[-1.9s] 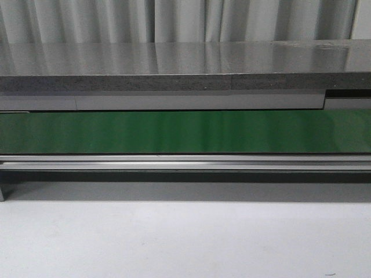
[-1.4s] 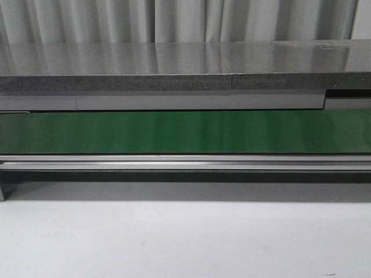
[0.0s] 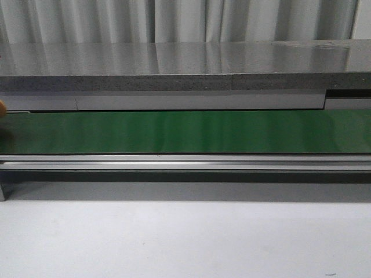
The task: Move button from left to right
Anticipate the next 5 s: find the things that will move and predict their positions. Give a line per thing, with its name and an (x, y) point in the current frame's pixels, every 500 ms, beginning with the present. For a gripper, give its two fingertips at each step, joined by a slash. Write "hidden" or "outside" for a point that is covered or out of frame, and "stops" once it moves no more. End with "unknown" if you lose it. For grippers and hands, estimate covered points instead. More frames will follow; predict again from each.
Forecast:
black push button with yellow cap: (1, 110) (12, 121) (29, 123) (52, 123) (75, 123) (99, 123) (117, 123) (138, 123) (159, 123) (182, 123) (204, 123)

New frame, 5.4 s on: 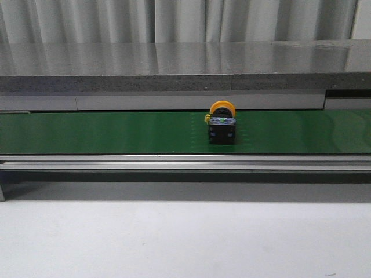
black push button with yellow cap: (222, 122) (242, 122) (266, 122) (291, 122) (321, 105) (354, 65) hidden hidden hidden hidden hidden
robot's right gripper: outside outside (293, 80)/(344, 87) (269, 108)/(312, 110) (283, 132)/(307, 131) (312, 70)/(337, 67) outside outside outside outside outside

